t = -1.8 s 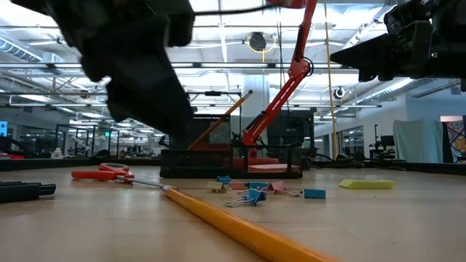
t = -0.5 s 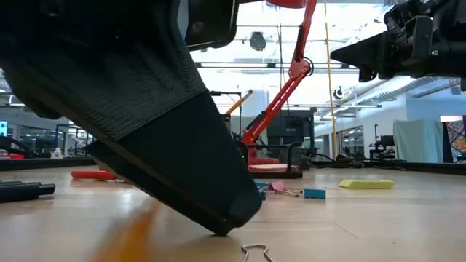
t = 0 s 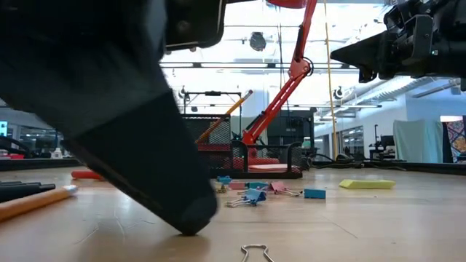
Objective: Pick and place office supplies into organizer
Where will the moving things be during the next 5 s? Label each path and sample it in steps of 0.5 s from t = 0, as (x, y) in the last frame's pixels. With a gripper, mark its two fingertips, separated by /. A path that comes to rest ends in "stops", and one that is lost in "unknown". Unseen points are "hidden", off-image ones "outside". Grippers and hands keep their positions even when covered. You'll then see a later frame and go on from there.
robot's left gripper: (163, 252)/(147, 252) (85, 61)/(70, 27) outside (11, 77)/(25, 70) (86, 125)/(130, 105) (7, 147)/(65, 135) (32, 181)/(72, 176) (9, 199)/(49, 199) (22, 223)/(59, 223) (30, 238)/(65, 239) (33, 239)/(52, 240)
robot's right gripper: (333, 54)/(332, 55) (333, 54)/(332, 55) (333, 57)/(332, 57) (332, 59)/(332, 59) (332, 60)/(332, 60) (332, 67)/(332, 68) stops

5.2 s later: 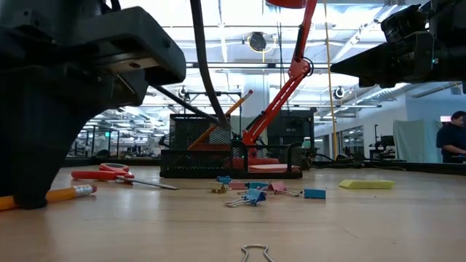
orange pencil: (38, 198) (94, 197) (113, 195) (111, 194) (111, 194) (111, 194) (106, 190) (133, 157) (181, 107) (230, 56) (228, 73)
dark marker pen: hidden (22, 191) (22, 191) (22, 191) (22, 191) (22, 191) (11, 187) (4, 185) stops
red-handled scissors: (116, 176) (116, 176) (116, 176) (116, 176) (116, 176) (116, 176) (105, 174) (98, 173) stops
yellow binder clip: (217, 187) (226, 188) stops
robot's left gripper: (38, 239)/(45, 240) (165, 181)/(167, 181) (221, 136)/(223, 136) (216, 153)/(234, 150) (200, 163)/(223, 161) (193, 198)/(214, 201) (199, 200)/(200, 201) (224, 169)/(225, 169) (249, 29)/(251, 28) (271, 0)/outside (271, 51)/(272, 51)

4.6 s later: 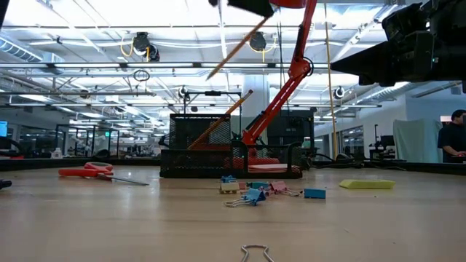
orange pencil: (240, 46) (225, 80) (210, 114) (205, 119) (199, 124) stops
orange pencil: (215, 125) (215, 125) (215, 125) (207, 126) (199, 126) stops
black mesh organizer: (226, 151) (226, 151) (226, 151) (217, 151) (209, 151) stops
robot's left gripper: (271, 13)/(271, 13) (263, 51)/(263, 51) (233, 78)/(233, 78) (223, 98)/(223, 98) (225, 90)/(230, 89) (237, 60)/(241, 55) (214, 137)/(215, 137) (170, 168)/(170, 168) (161, 170)/(162, 170) (170, 167)/(170, 167) (193, 58)/(193, 58)

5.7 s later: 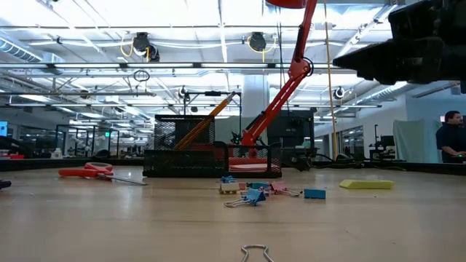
robot's left gripper: outside outside outside outside (85, 37)/(85, 37) outside outside outside outside outside outside

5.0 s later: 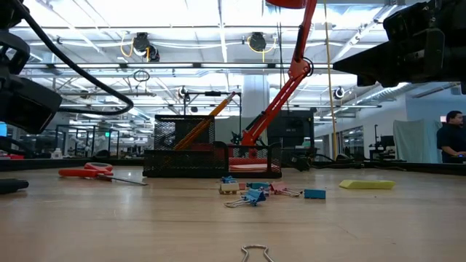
black pen: hidden hidden hidden (47, 117) (130, 88) (197, 73) (197, 107) (186, 121) (186, 127) (186, 131) (186, 134)
dark marker pen: (12, 186) (15, 187) (18, 187) stops
robot's left gripper: outside outside (3, 179)/(3, 178) (87, 84)/(87, 83) (174, 15)/(174, 14) (211, 52)/(211, 52) (209, 86)/(209, 86) (202, 100)/(202, 100) (199, 106)/(200, 106) (199, 111)/(200, 111) (202, 103)/(206, 103)

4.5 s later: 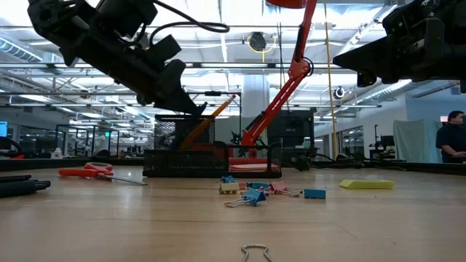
robot's left gripper: (199, 111)/(200, 111) (202, 103)/(206, 103) (192, 18)/(192, 12) (53, 49)/(46, 35) outside (21, 171)/(24, 169) outside (13, 172)/(22, 171) outside outside (7, 213)/(6, 213)
robot's right gripper: (335, 60)/(335, 60) (335, 60)/(335, 60) (335, 63)/(335, 63) (336, 65)/(335, 65) (336, 65)/(335, 65) (336, 65)/(335, 66) (336, 68)/(335, 68) stops

